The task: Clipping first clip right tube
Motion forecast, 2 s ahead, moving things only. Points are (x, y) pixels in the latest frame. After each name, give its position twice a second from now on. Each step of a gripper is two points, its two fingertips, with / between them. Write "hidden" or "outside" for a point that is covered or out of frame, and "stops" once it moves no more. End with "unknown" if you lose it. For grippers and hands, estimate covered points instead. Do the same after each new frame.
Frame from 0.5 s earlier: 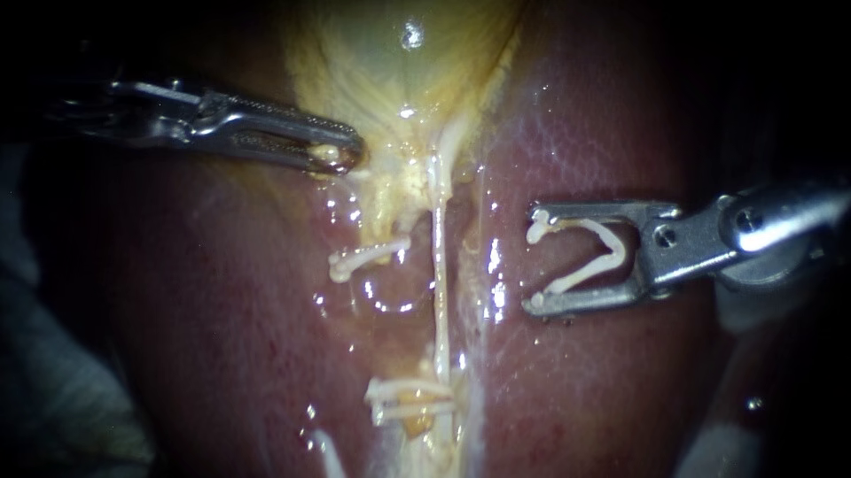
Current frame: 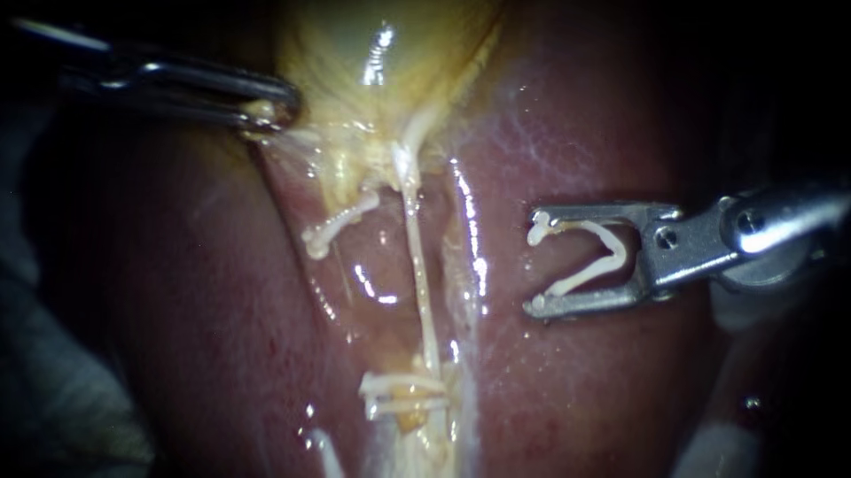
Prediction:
white surgical clip: (577, 259) (535, 279) (467, 295) (418, 316) (407, 358)
left gripper: (299, 96)/(291, 121) (276, 72)/(268, 99) (281, 77)/(273, 105) stops
right gripper: (529, 211)/(524, 311) (490, 233)/(484, 327) (427, 256)/(418, 339) (375, 283)/(367, 364) (360, 329)/(360, 406)

